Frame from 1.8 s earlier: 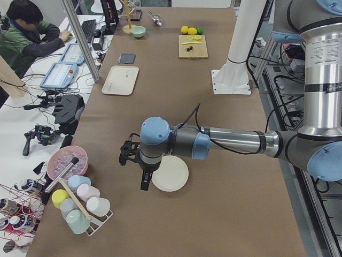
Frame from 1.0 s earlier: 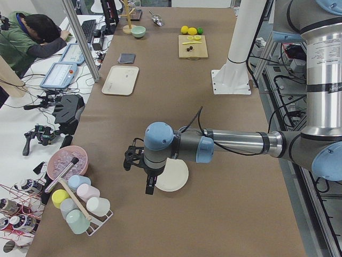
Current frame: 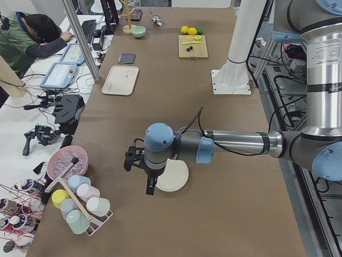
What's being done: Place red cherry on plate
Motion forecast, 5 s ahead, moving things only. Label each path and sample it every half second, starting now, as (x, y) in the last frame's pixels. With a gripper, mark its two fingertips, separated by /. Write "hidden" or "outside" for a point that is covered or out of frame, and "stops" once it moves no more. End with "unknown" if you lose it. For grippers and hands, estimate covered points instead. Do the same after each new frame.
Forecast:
round cream plate: (169, 173) (169, 173) (169, 173) (169, 173) (169, 173) (169, 173) (169, 173) (169, 173) (169, 171) (167, 167) (164, 151)
robot's left gripper: (150, 191)/(155, 170) (150, 191)/(155, 171) (151, 191)/(155, 171) (153, 190)/(158, 170) (159, 198)/(165, 179) (163, 194)/(168, 177) (168, 195)/(172, 178) (170, 198)/(174, 181) (172, 195)/(174, 187) (171, 189)/(171, 188) (153, 166)/(154, 166)

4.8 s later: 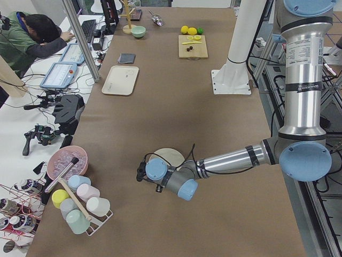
round cream plate: (167, 165) (160, 132) (153, 99) (152, 81) (159, 79) (165, 78) stops
robot's left gripper: (163, 180)/(163, 179) (142, 143)/(142, 143) (143, 106)/(143, 105) (154, 87)/(154, 87) (163, 82)/(163, 81) (164, 86)/(164, 85) (164, 89)/(165, 87) (161, 91)/(163, 81) (152, 92)/(155, 81) (147, 97)/(151, 86) (145, 102)/(150, 91)
robot's right gripper: (173, 1)/outside (172, 1)/outside outside outside (167, 5)/(167, 1) (166, 14)/(167, 11) (166, 20)/(167, 16) (168, 26)/(168, 22) (174, 37)/(174, 33) (180, 43)/(180, 38) (186, 47)/(185, 42)

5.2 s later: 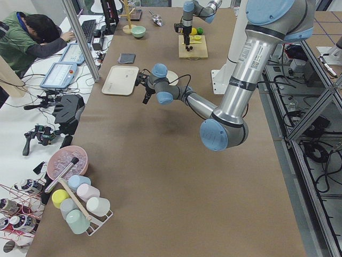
pair of dark red cherries: (190, 49) (190, 49) (190, 49) (185, 45) (179, 46) (170, 56) (166, 67) (164, 77) (166, 80) stops
robot's left gripper: (145, 103)/(150, 92) (145, 103)/(150, 93) (145, 103)/(150, 93) (145, 103)/(150, 92) (143, 102)/(148, 92) (137, 106)/(143, 95) (134, 109)/(140, 98) (131, 111)/(138, 101) (131, 112)/(138, 101) (130, 117)/(137, 106) (117, 128)/(126, 116)
robot's right gripper: (187, 49)/(186, 44) (188, 51)/(187, 46) (188, 51)/(187, 49) (185, 47)/(184, 46) (177, 47)/(177, 46) (167, 58)/(167, 56) (158, 73)/(159, 71) (161, 80)/(162, 78) (162, 81)/(164, 76) (162, 65)/(165, 59) (162, 36)/(164, 31)

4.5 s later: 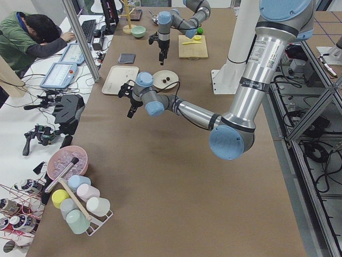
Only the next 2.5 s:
robot's left gripper: (130, 117)/(137, 106) (117, 128)/(125, 116) (113, 150)/(122, 134) (125, 173)/(133, 155) (132, 180)/(139, 162) (131, 181)/(137, 162)
robot's right gripper: (162, 65)/(165, 59) (162, 36)/(164, 30) (163, 9)/(163, 5) outside outside outside

